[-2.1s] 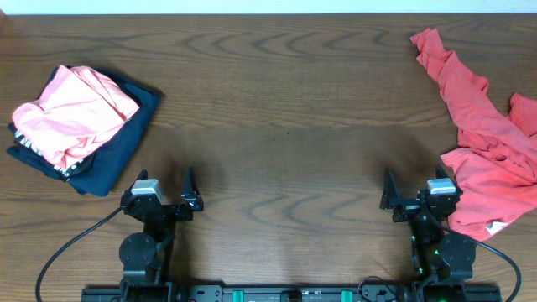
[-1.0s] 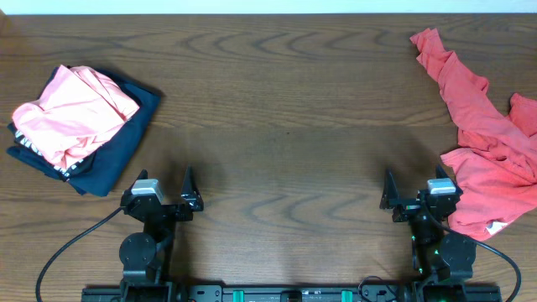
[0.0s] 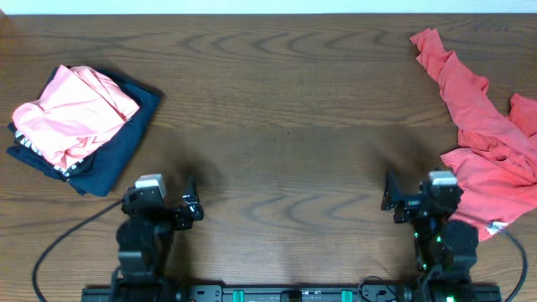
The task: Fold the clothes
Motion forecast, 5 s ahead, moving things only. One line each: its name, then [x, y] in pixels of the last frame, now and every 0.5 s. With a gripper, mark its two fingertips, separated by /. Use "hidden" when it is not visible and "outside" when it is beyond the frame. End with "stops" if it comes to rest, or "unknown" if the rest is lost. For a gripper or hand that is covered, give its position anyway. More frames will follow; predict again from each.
red printed T-shirt: [490, 146] [490, 146] [490, 146] [490, 146] [464, 130] [429, 138] [408, 143] [406, 143] [376, 132] [319, 113] [291, 107]
robot's left gripper: [150, 183]/[191, 179] [142, 176]/[187, 169] [147, 175]/[191, 167] [147, 175]/[191, 167] [147, 174]/[191, 167] [147, 174]/[191, 167] [186, 157]/[225, 150] [250, 173]/[285, 173] [262, 148]/[262, 148] [170, 94]/[202, 76] [239, 156]/[272, 144]
robot's right gripper: [388, 172]/[433, 170] [395, 144]/[439, 147] [442, 150]/[473, 161] [463, 164]/[463, 164] [380, 133]/[380, 133] [285, 151]/[301, 140] [392, 127]/[431, 132] [435, 143]/[475, 158] [434, 146]/[474, 161] stops

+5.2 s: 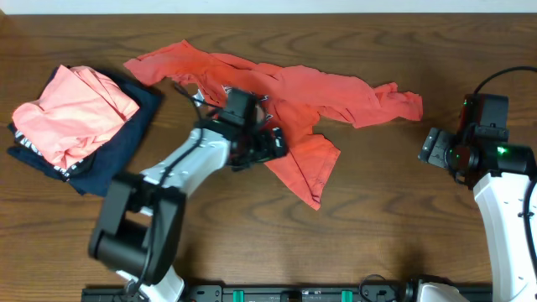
red printed T-shirt: [280, 105] [277, 108] [274, 110] [272, 112] [272, 112] [270, 112] [270, 112] [270, 112] [259, 125] [239, 142] [240, 141]
robot's left gripper: [258, 159]/[291, 150] [282, 157]/[306, 152] [276, 176]/[277, 176] [231, 170]/[256, 160] [249, 177]/[267, 177] [254, 177]/[254, 177] [243, 168]/[261, 167] [260, 166]/[268, 166] [235, 177]/[236, 177] [196, 180]/[196, 179] [197, 185]/[198, 185]
robot's right gripper: [429, 147]/[470, 162] [428, 147]/[468, 162] [427, 148]/[468, 163] [427, 149]/[467, 164] [427, 150]/[467, 165] [427, 151]/[467, 165] [427, 151]/[467, 165] [427, 151]/[467, 166] [426, 154]/[465, 168] [359, 161]/[388, 162] [327, 169]/[340, 164]

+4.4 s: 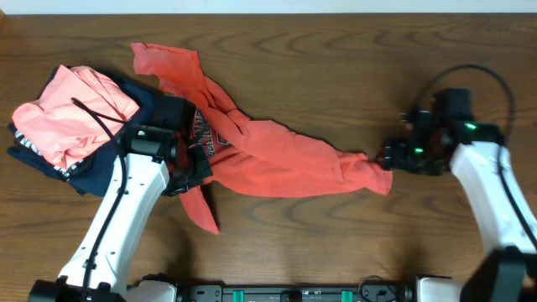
red printed T-shirt: [239, 143] [240, 141] [241, 130] [242, 118] [242, 118] [244, 119] [256, 123] [269, 129] [271, 131] [271, 132] [281, 136]
robot's right gripper: [369, 160]/[399, 163] [324, 169]/[346, 160] [364, 82]/[373, 81] [385, 113]/[416, 116] [354, 102]/[385, 100] [352, 107]/[372, 106] [385, 117]/[385, 117] [389, 139]/[421, 141] [374, 161]/[405, 163] [374, 165]/[380, 165] [416, 177]/[416, 177]

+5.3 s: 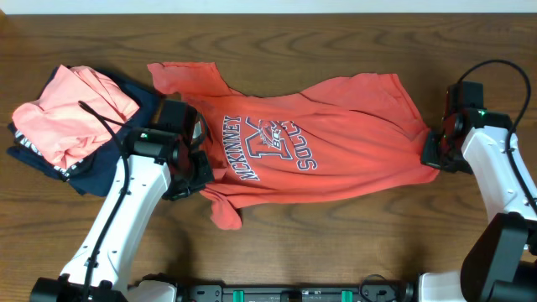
red printed T-shirt: [292, 139] [292, 141] [321, 128] [322, 152] [326, 138] [332, 67] [327, 89] [331, 141] [331, 119] [331, 114] [331, 114]
robot's left gripper: [197, 185]/[198, 184] [208, 179]/[209, 179] [190, 125]/[191, 125] [138, 136]/[140, 136] [199, 21]/[200, 21] outside [203, 120]/[204, 120] [214, 216]/[215, 216] [206, 137]/[207, 137] [207, 121]/[222, 113] [193, 154]/[219, 141]
robot's right gripper: [441, 164]/[441, 164] [432, 168]/[432, 168] [487, 136]/[487, 136] [525, 122]/[525, 122] [502, 63]/[502, 63] outside [500, 114]/[500, 114] [473, 197]/[473, 197] [472, 154]/[472, 154] [464, 120]/[482, 130] [454, 153]/[477, 165]

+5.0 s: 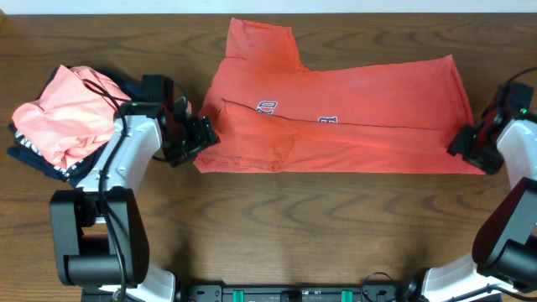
red printed T-shirt: [331, 114] [331, 114] [329, 133] [328, 157] stops
robot's left gripper: [193, 154]/[219, 141] [194, 160]/[218, 149] [205, 173]/[206, 173] [198, 208]/[199, 207] [181, 198]/[208, 187] stops
robot's right gripper: [454, 153]/[477, 165] [454, 168]/[466, 175] [461, 192]/[461, 192] [469, 221]/[469, 221] [464, 191]/[485, 208] [455, 186]/[478, 206] [456, 183]/[470, 195] [441, 138]/[453, 152] [451, 173]/[466, 187] [441, 169]/[456, 182] [448, 144]/[461, 157]

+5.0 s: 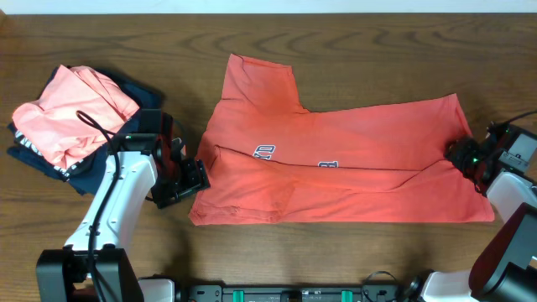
red printed T-shirt: [329, 158] [329, 158] [329, 158] [329, 158] [332, 160] [338, 164] [338, 165] [338, 173] [338, 186] stops
robot's left gripper: [181, 197]/[208, 186] [188, 116]/[223, 111] [206, 73]/[237, 71] [233, 86]/[253, 86] [240, 92]/[241, 91] [238, 103]/[239, 103] [237, 110]/[238, 110] [235, 126]/[236, 125] [224, 165]/[225, 164] [214, 185]/[227, 182] [214, 183]/[228, 179]
robot's right gripper: [448, 144]/[461, 157] [442, 140]/[465, 153] [424, 148]/[451, 161] [424, 148]/[451, 161] [431, 150]/[448, 157] [438, 99]/[461, 108] [438, 100]/[458, 110] [455, 125]/[455, 125] [483, 174]/[483, 174] [469, 178]/[494, 190] [457, 186]/[492, 205]

